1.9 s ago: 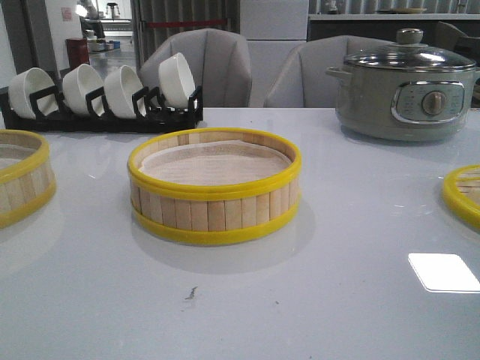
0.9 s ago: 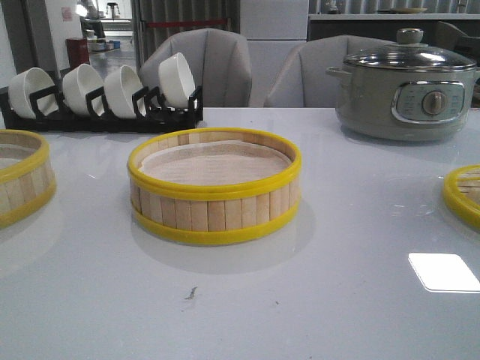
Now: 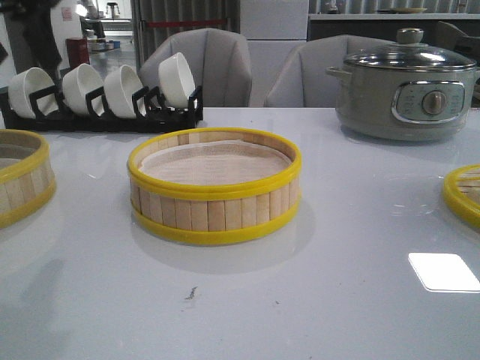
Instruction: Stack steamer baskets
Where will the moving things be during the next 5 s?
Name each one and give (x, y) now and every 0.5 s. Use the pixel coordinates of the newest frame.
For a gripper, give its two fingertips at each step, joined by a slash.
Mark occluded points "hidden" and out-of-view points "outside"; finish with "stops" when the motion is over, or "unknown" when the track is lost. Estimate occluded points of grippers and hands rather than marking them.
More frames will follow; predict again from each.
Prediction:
bamboo steamer basket with yellow rims: (21, 177) (21, 178) (21, 178) (23, 177) (63, 124) (166, 122) (204, 124) (216, 134) (214, 140) stops
left gripper: (1, 61)/(54, 70) (11, 98)/(53, 107) (20, 135)/(51, 143) (30, 170)/(52, 178) (113, 112)/(133, 120) (224, 111)/(245, 120) (263, 116)/(285, 124) (278, 136)/(300, 145) (277, 148)/(299, 157) (275, 131)/(302, 141) outside

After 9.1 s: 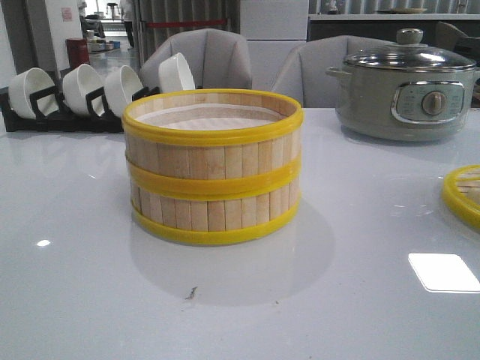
woven steamer lid with yellow rim: (465, 195) (465, 195) (465, 195) (465, 195) (465, 195) (465, 195) (465, 195) (464, 194) (464, 194) (460, 152) (420, 84)

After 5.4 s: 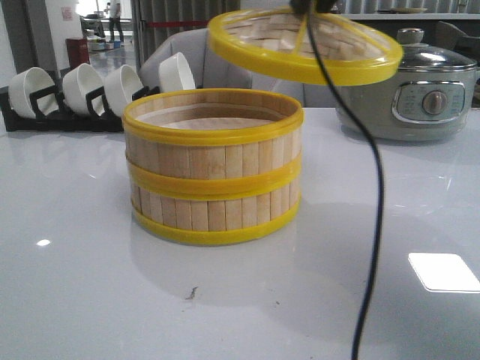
woven steamer lid with yellow rim: (305, 47) (213, 82) (212, 99) (212, 104) stops
right gripper: (299, 14)/(322, 13) (208, 51)/(230, 49) (204, 68)/(226, 66) (199, 67)/(226, 64) (193, 60)/(227, 57) outside outside outside outside outside outside

